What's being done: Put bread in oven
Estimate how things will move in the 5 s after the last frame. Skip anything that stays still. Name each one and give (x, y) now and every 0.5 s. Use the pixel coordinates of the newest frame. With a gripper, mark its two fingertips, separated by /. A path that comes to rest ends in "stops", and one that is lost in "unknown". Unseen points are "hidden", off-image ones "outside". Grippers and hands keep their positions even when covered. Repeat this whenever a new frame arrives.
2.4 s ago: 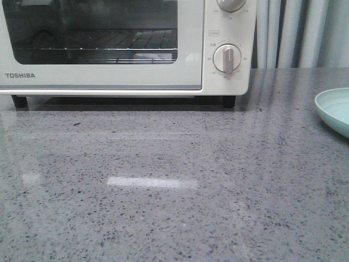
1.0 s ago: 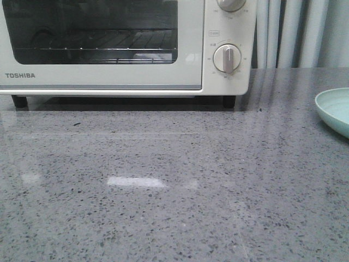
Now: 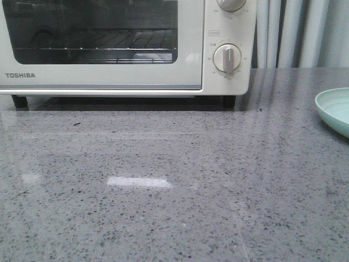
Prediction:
toaster oven door with glass window: (101, 44) (101, 44) (101, 44) (101, 44) (101, 44) (101, 43) (101, 43) (101, 44) (97, 92) (94, 121) (94, 121)

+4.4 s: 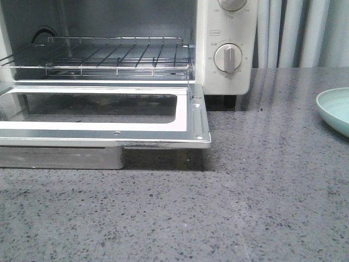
golden croissant: hidden hidden hidden hidden (333, 9) (302, 10) (184, 28) (126, 36) (125, 34) (135, 35) (142, 38)
black robot gripper: outside outside outside outside outside outside (164, 25)/(166, 16) (133, 34)/(141, 22) (129, 33)/(140, 21) (127, 42)/(145, 24) outside

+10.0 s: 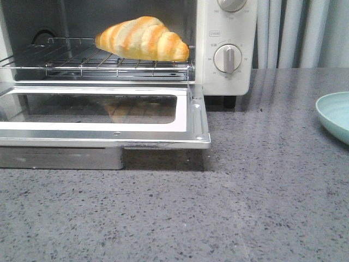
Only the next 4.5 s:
pale green plate: (335, 115) (335, 115) (336, 111) (336, 107) stops

